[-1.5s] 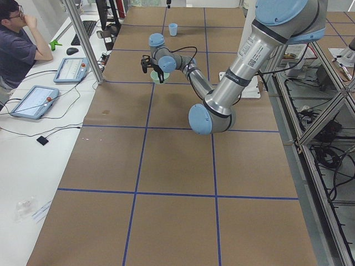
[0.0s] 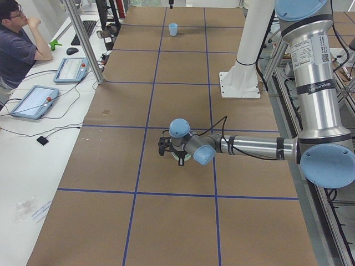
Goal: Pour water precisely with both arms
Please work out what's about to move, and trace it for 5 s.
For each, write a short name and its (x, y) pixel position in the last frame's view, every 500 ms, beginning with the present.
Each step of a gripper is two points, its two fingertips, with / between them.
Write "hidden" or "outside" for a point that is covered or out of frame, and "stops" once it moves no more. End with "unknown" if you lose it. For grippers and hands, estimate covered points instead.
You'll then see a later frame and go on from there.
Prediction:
pale green bowl: (181, 154) (185, 161) (188, 166) stops
robot's left gripper: (182, 160)/(182, 160) (187, 171)/(187, 171) (190, 176)/(190, 173) (188, 177)/(188, 163) (172, 171)/(174, 154) (141, 161)/(146, 145) (133, 180)/(139, 161) (149, 201)/(153, 180) (152, 201)/(156, 180) stops

